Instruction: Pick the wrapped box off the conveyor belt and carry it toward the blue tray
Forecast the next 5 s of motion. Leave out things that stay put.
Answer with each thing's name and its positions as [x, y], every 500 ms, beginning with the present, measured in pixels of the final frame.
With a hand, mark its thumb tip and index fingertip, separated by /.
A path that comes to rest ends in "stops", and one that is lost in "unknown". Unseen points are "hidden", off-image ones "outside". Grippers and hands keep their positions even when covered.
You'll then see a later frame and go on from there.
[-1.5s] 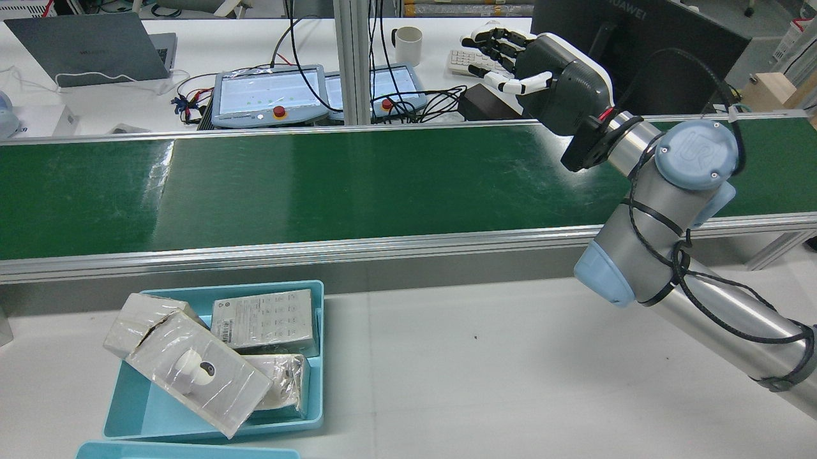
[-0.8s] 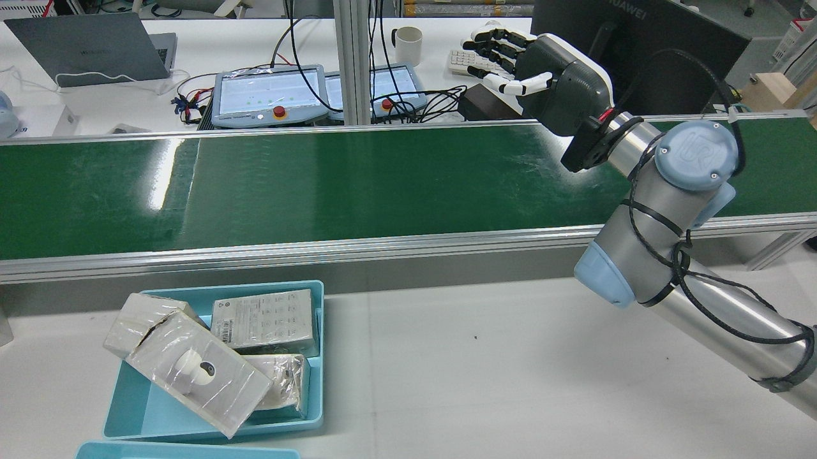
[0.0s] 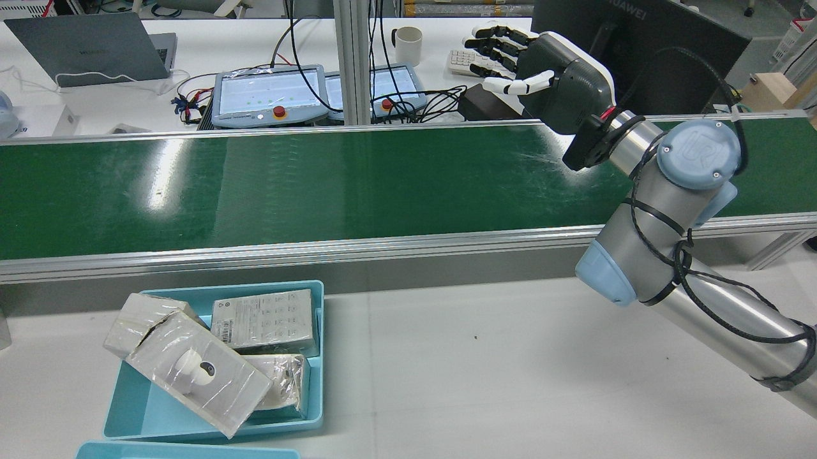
black and white robot hand: [470, 68]/[472, 33] [474, 70]/[470, 31] [478, 72]/[468, 29] [479, 77]/[466, 29] [476, 87]/[464, 32] [474, 98]/[460, 36] [467, 109]/[453, 45] [461, 122]/[442, 57] [459, 125]/[439, 62] stops

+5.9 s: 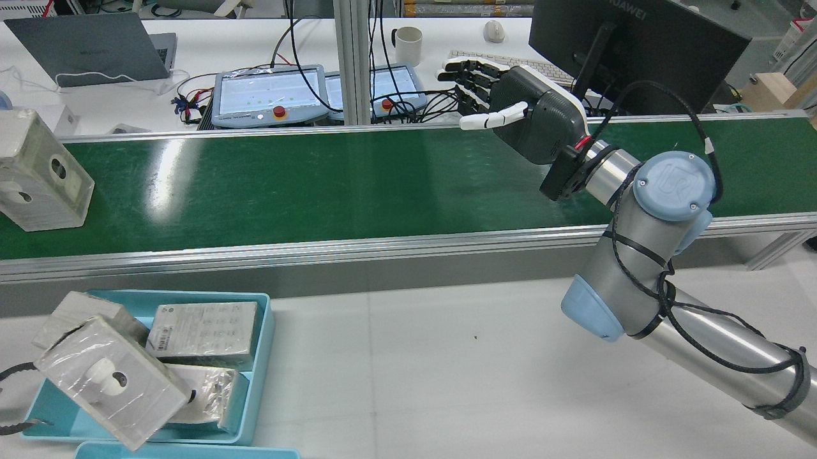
tall white wrapped box: [33, 170] [50, 168] [67, 167] [88, 166] [109, 165] [131, 165] [152, 164] [172, 163] [193, 162] [215, 161] [235, 160]
blue tray holding packages: [157, 367] [62, 366] [12, 368] [12, 368] [7, 388] [2, 414] [0, 432] stops
long flat wrapped package: [112, 381] [1, 384] [0, 385] [0, 385] hidden hidden hidden hidden hidden hidden hidden
wrapped box with barcode: [203, 333] [100, 330] [49, 330] [49, 330] [31, 350] [9, 375] [0, 397] [0, 408] stops
crinkled wrapped package: [188, 397] [80, 394] [25, 395] [24, 395] hidden hidden hidden hidden hidden hidden hidden
small white wrapped box: [88, 330] [1, 333] hidden hidden hidden hidden hidden hidden hidden hidden hidden
black and white robot hand: [460, 124]/[444, 66] [461, 126]/[446, 68] [462, 127]/[446, 69] [462, 128]/[446, 69] [463, 127]/[446, 69] [463, 126]/[447, 69] [465, 127]/[447, 69] [467, 128]/[449, 71] [464, 132]/[446, 76] [456, 138]/[441, 83] [452, 146]/[440, 90]

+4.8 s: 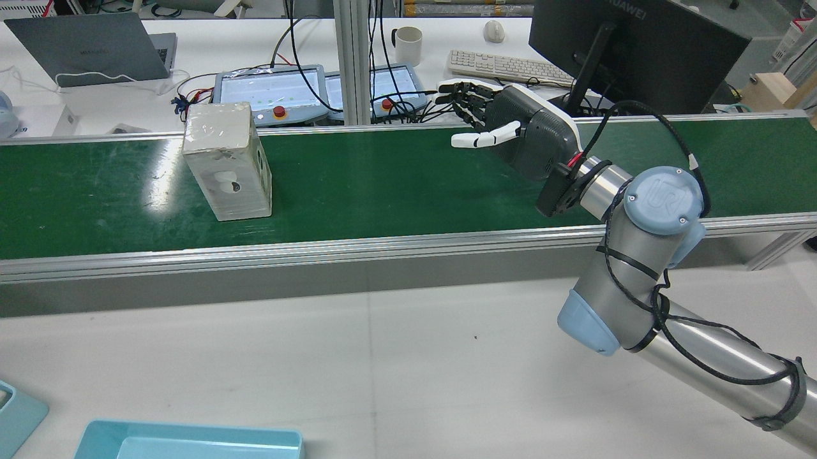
tall white wrapped box: [229, 161] [249, 160] [271, 158] [291, 157] [312, 157] [331, 156] [349, 155] [355, 154] [338, 162] [292, 209] [249, 272]
blue tray holding packages: [0, 440] [0, 418] [0, 401] [0, 393] [0, 389] [0, 390] [0, 393] hidden hidden hidden hidden
empty blue tray: [186, 458] [205, 400] [208, 385] [212, 371] [216, 361] stops
wrapped box with barcode: [0, 408] [0, 385] [0, 371] [0, 362] [0, 357] [0, 357] hidden hidden hidden hidden hidden
black and white robot hand: [451, 142]/[438, 88] [454, 151]/[443, 94] [444, 153]/[429, 95] [427, 151]/[412, 93] [411, 155]/[396, 96] [397, 164]/[382, 103] [372, 165]/[363, 103] [347, 171]/[343, 105] [336, 189]/[327, 109] [295, 246]/[284, 148] [249, 309]/[238, 210]

